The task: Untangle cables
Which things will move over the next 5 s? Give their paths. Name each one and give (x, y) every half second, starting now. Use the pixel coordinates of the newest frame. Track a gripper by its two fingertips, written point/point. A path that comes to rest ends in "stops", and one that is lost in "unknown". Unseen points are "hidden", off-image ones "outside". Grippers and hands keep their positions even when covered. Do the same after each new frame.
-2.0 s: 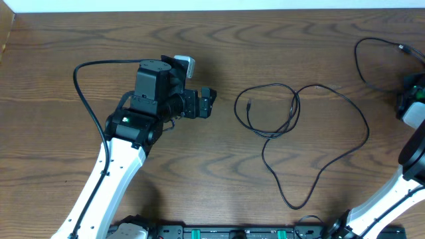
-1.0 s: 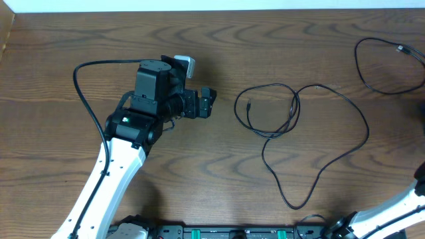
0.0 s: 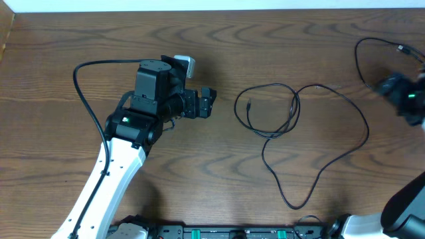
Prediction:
long black cable: (296, 129) (296, 129) (296, 129) (292, 126) (273, 105) (263, 96) (256, 93) (256, 93) (256, 93) (256, 92) (253, 88)
robot's right gripper: (379, 83)/(404, 104) (333, 131)/(361, 153) (309, 157)/(334, 177) (313, 145)/(314, 147) (293, 118)/(293, 118) (275, 88)/(275, 88) (265, 67)/(279, 77) (270, 90)/(299, 96) (276, 126)/(300, 131) (285, 144)/(295, 146) (281, 130)/(281, 130)

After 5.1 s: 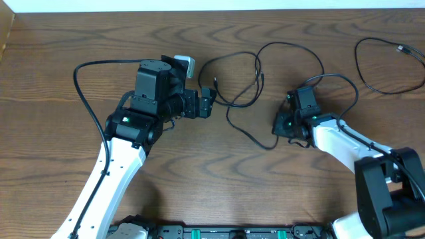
long black cable: (253, 87) (241, 62) (239, 56) stops
robot's left gripper: (184, 86)/(215, 93) (184, 86)/(215, 93) (184, 86)/(215, 93) (184, 86)/(215, 93) (184, 86)/(215, 93) (184, 86)/(215, 93) (184, 86)/(215, 93) (182, 92)/(213, 99) (160, 135)/(193, 142) (162, 139)/(192, 148) (150, 132)/(183, 140)
robot's right gripper: (278, 125)/(278, 125) (257, 97)/(257, 97) (251, 81)/(268, 83) (270, 83)/(302, 79) (281, 87)/(316, 82) stops

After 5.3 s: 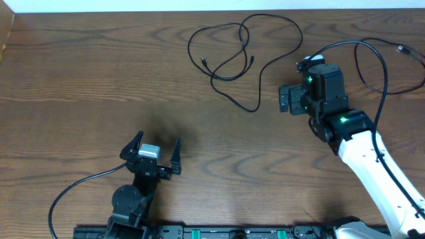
robot's right gripper: (282, 89)/(317, 84) (282, 89)/(317, 84) (282, 89)/(317, 84) (282, 89)/(317, 84) (285, 94)/(320, 88) (308, 116)/(349, 110) (316, 115)/(361, 108) (302, 133)/(342, 124) (319, 133)/(359, 131) stops

